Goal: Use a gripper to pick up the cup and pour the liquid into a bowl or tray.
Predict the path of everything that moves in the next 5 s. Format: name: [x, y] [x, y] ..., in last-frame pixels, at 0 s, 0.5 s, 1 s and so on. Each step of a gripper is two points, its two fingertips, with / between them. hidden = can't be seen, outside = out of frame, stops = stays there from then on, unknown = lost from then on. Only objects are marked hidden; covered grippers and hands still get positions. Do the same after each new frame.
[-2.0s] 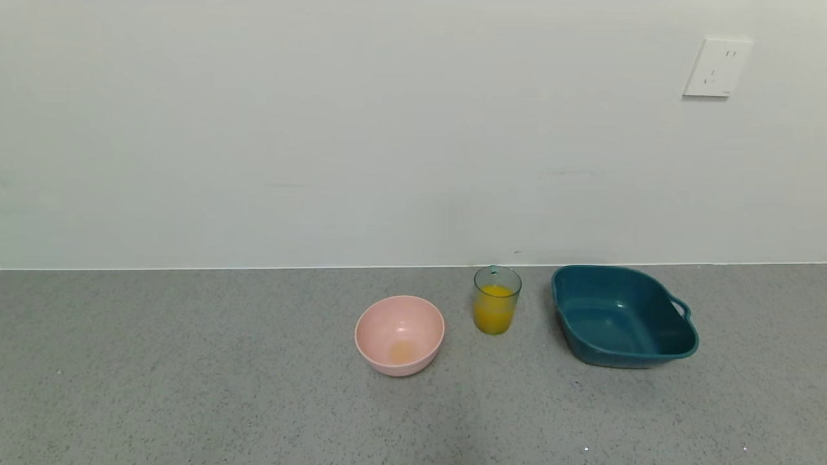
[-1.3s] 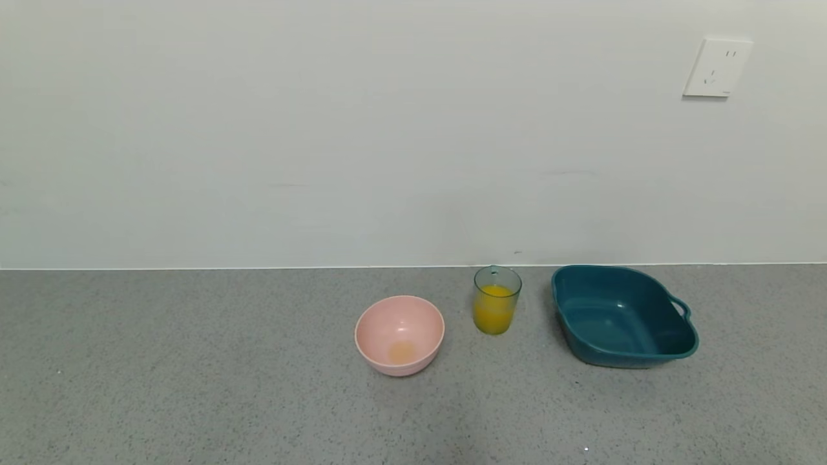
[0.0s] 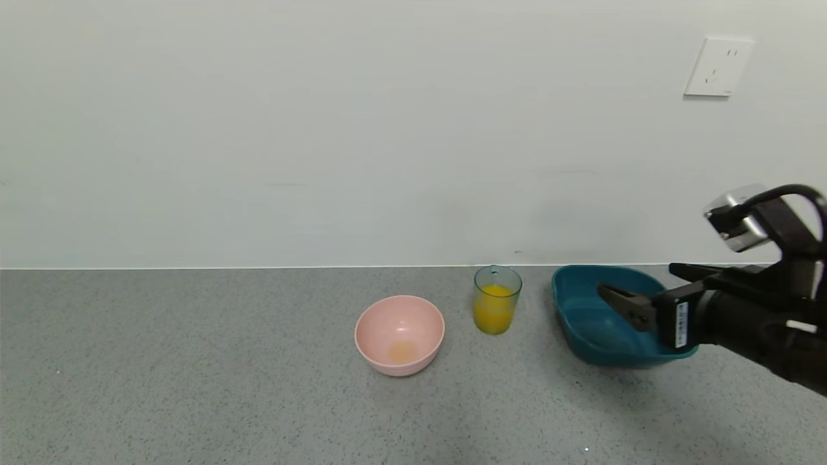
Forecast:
robot's right gripper: [608, 288]/[677, 268] [532, 310]/[591, 294] [502, 329]/[556, 316] [486, 325]/[537, 316] [479, 319]/[527, 311] [474, 305]/[521, 301] [470, 297]/[516, 295] [471, 298]/[517, 297] stops

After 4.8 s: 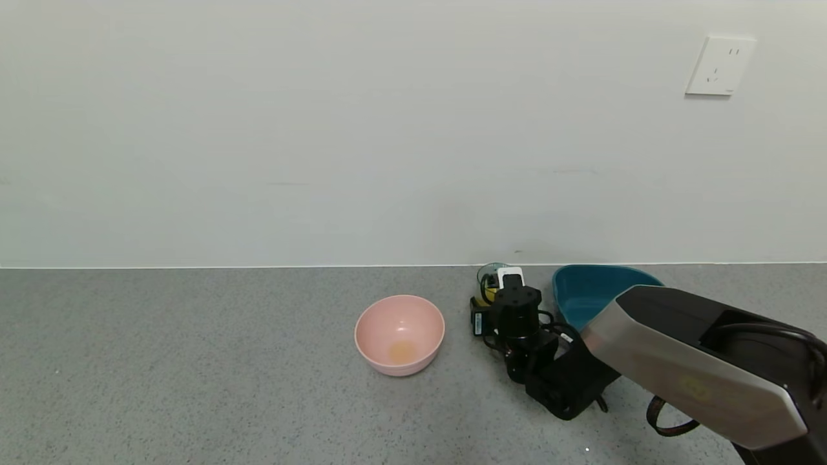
translucent blue-green cup: [498, 297] [497, 296] [495, 282] [497, 261] [513, 241] [549, 232] [595, 231] [640, 230] [685, 230] [696, 232] [696, 236]
robot's right gripper: [477, 299]/[513, 298] [477, 299]/[513, 297] [474, 290]/[511, 288] [476, 266]/[515, 263] [487, 246]/[528, 243] [518, 243]/[560, 239] [572, 238]/[614, 234] [622, 236]/[666, 230] [655, 240]/[700, 233] [664, 243]/[711, 234] [666, 249]/[712, 238]

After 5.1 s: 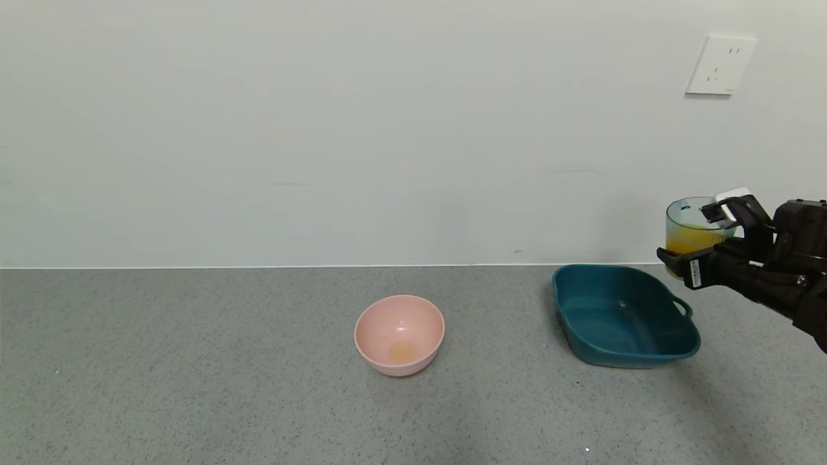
translucent blue-green cup: [696, 238] [696, 241] [695, 248] [694, 249] [691, 249] [690, 251] [688, 254] [686, 256] [686, 257] [687, 260] [686, 264]
robot's right gripper: [666, 252]/[712, 240] [667, 257]/[712, 242] [671, 265]/[716, 248] [672, 269]/[715, 249] [672, 272]/[714, 248] [674, 275]/[714, 249] [677, 280]/[715, 250] [680, 281]/[713, 247] [683, 282]/[711, 245] [688, 284]/[713, 245] [689, 288]/[710, 248]

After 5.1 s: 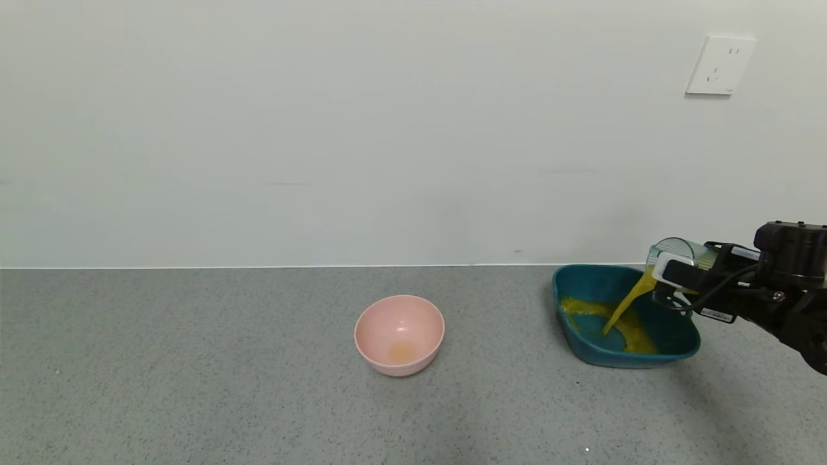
translucent blue-green cup: [686, 265] [688, 264] [690, 264] [691, 263] [688, 259] [684, 255] [684, 255] [689, 255] [700, 255] [706, 257] [701, 261]
robot's right gripper: [690, 288]/[709, 249] [692, 290]/[705, 249] [703, 284]/[708, 242] [710, 278]/[709, 236] [711, 270]/[705, 228] [709, 267]/[703, 225] [709, 267]/[702, 225] [712, 270]/[707, 228] [711, 271]/[725, 228] [715, 281]/[746, 243] [691, 287]/[732, 257]

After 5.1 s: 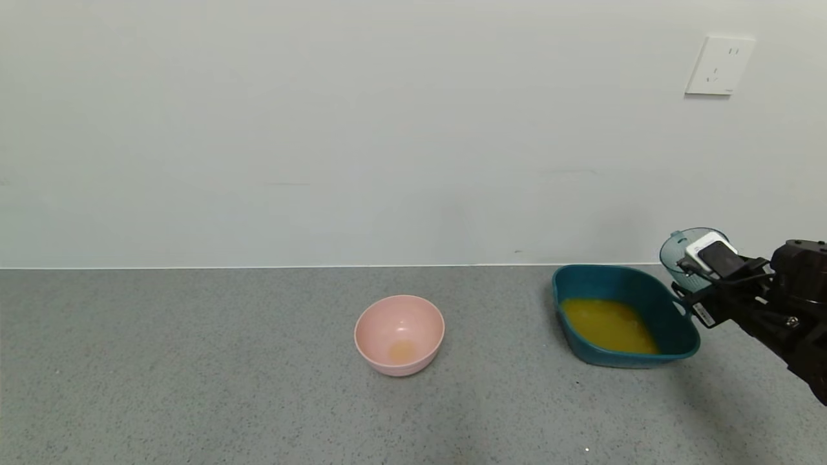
translucent blue-green cup: [699, 262] [665, 251] [631, 240] [596, 231] [540, 252] [510, 274] [497, 287] [490, 288] [490, 291] stops
robot's right gripper: [682, 286]/[725, 260] [659, 270]/[707, 256] [628, 252]/[674, 246] [566, 241]/[611, 236] [515, 260]/[557, 254] [489, 282]/[528, 276] [477, 296]/[514, 289] [471, 294]/[506, 288] stops

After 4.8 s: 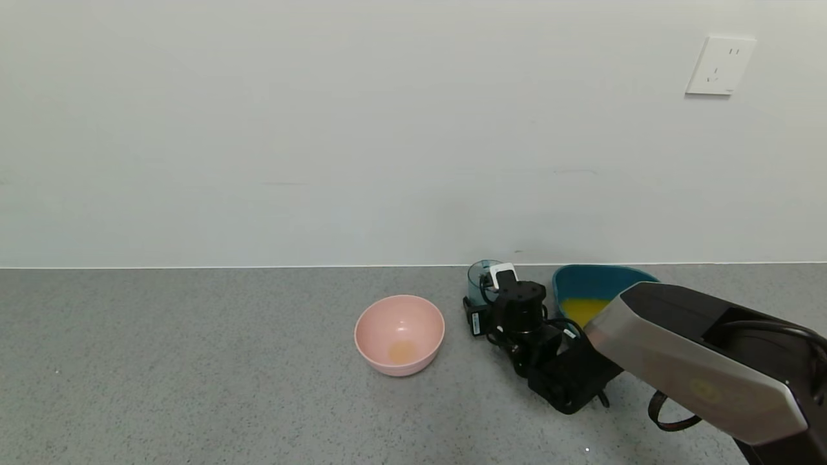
robot's right gripper: [470, 298]/[504, 292] [466, 298]/[506, 291] [466, 299]/[510, 291] [470, 315]/[516, 306] [489, 336]/[540, 319] [539, 360]/[601, 334] [666, 393]/[738, 354] outside outside outside outside

